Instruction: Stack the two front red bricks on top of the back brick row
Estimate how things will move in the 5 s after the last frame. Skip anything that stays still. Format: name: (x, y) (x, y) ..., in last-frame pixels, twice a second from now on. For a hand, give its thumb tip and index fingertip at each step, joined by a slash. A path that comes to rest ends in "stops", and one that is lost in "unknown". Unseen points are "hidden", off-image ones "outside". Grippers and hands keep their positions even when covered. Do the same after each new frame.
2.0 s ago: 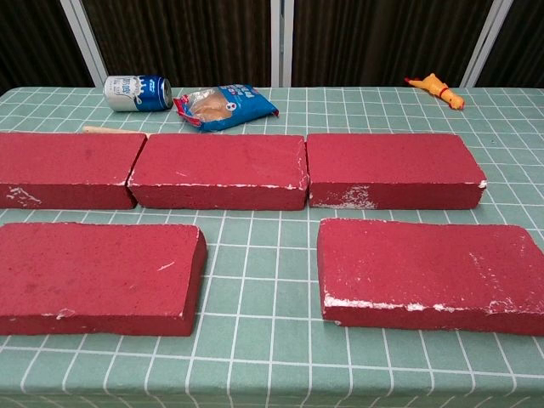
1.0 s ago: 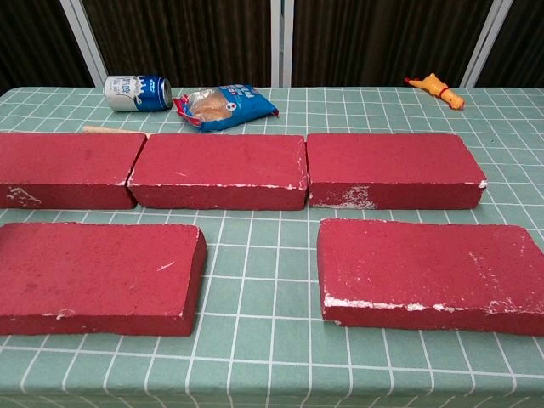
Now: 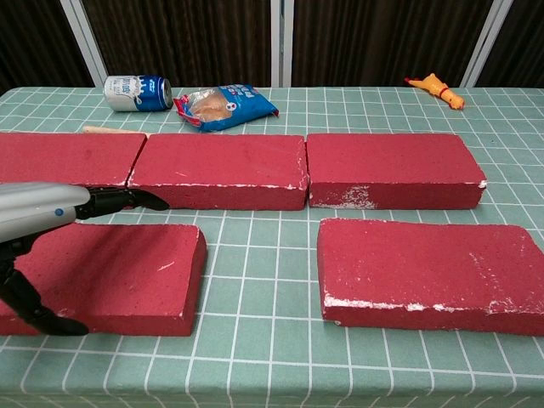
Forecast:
red brick: (88, 278) (89, 277) (89, 276) (90, 261) (100, 174) (122, 135) (149, 140) (157, 144) (152, 144) stops
left robot hand: (86, 330)/(167, 207) (101, 328)/(172, 215) (98, 327)/(164, 219) (97, 311)/(164, 202) (102, 221)/(168, 113) (141, 166)/(189, 82) (169, 166)/(214, 96) (176, 170)/(220, 104) (171, 170)/(215, 106) stops

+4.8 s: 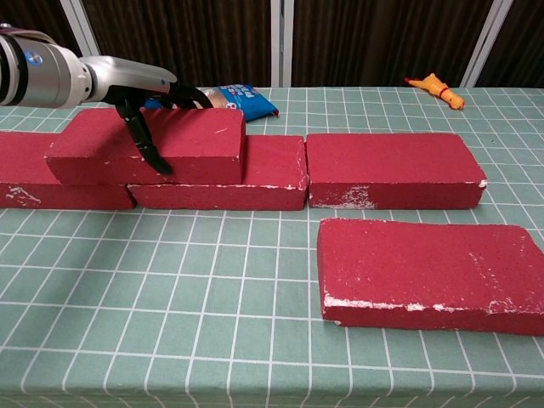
left robot hand: (170, 172)/(212, 108) (170, 172)/(214, 107) (169, 172)/(212, 108) (167, 172)/(212, 108) (165, 172)/(211, 108) (165, 173)/(210, 109) (164, 175)/(208, 109) (162, 175)/(206, 108) (161, 173)/(206, 107) (160, 168)/(206, 102) (119, 132)/(161, 56)

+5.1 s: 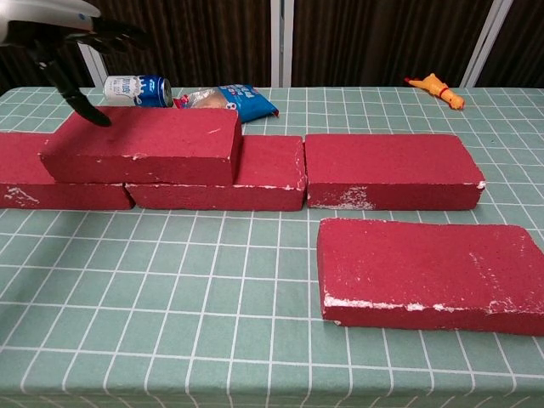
red brick with chipped white edge: (439, 275) (439, 275) (439, 275) (439, 275) (434, 270) (428, 266) (426, 242) (400, 114) (367, 122) (347, 132) (337, 137)
left robot hand: (109, 124)/(150, 45) (3, 116)/(37, 17) outside outside outside outside outside outside outside outside outside
right robot hand: outside outside (542, 293)/(499, 173) (511, 314)/(436, 199) (472, 318)/(398, 210) (456, 312)/(391, 205) (456, 292)/(394, 178) (429, 159)/(376, 48) (392, 156)/(342, 69) (370, 160)/(321, 85) (361, 164)/(312, 90)

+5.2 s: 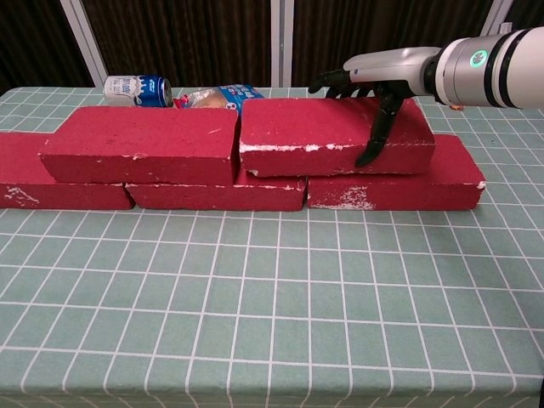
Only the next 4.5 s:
red brick with chipped white edge: (334, 137) (331, 143) (328, 143) (324, 144) stops
right robot hand: (357, 164)/(309, 90) (354, 169)/(307, 98) (351, 171)/(304, 98) (346, 171)/(302, 100) (345, 173)/(301, 101) (343, 175)/(300, 104) (348, 170)/(305, 95) (362, 157)/(318, 71) outside outside

